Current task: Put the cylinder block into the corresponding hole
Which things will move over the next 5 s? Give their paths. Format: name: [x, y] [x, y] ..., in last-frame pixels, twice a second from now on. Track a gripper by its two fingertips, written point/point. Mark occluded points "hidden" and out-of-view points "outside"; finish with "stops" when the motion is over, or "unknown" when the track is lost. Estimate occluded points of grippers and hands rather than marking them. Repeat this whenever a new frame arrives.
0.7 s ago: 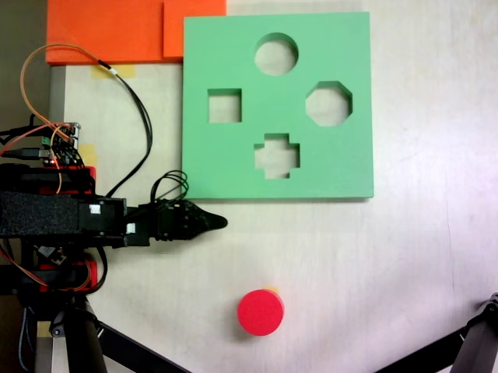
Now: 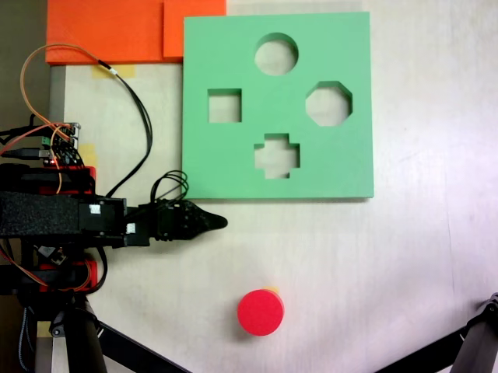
red cylinder block: [261, 312] [261, 312] [261, 312] [261, 312] [261, 312] [261, 312] [261, 312] [265, 310] [274, 304] [284, 298] [279, 209]
gripper: [220, 219]/[187, 221] [221, 221]/[187, 222] [233, 255]/[225, 231] [235, 249]/[223, 222] [216, 275]/[218, 232] [231, 297]/[229, 248] [255, 328]/[253, 274] [276, 335]/[278, 281] [297, 320]/[297, 286] [300, 312]/[300, 279] [295, 231]/[296, 201]

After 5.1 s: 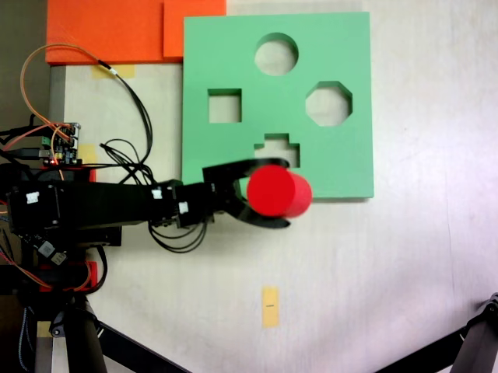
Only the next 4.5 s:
red cylinder block: [279, 191] [251, 72] [262, 53] [271, 41] [274, 42] [275, 47] stops
gripper: [294, 199]/[290, 171] [271, 66]/[248, 60] [283, 41]/[256, 41] [294, 30]/[267, 32] [293, 31]/[265, 34] [297, 37]/[263, 41] [270, 85]/[238, 77] [272, 189]/[248, 184] [229, 231]/[200, 230] [220, 230]/[189, 229]

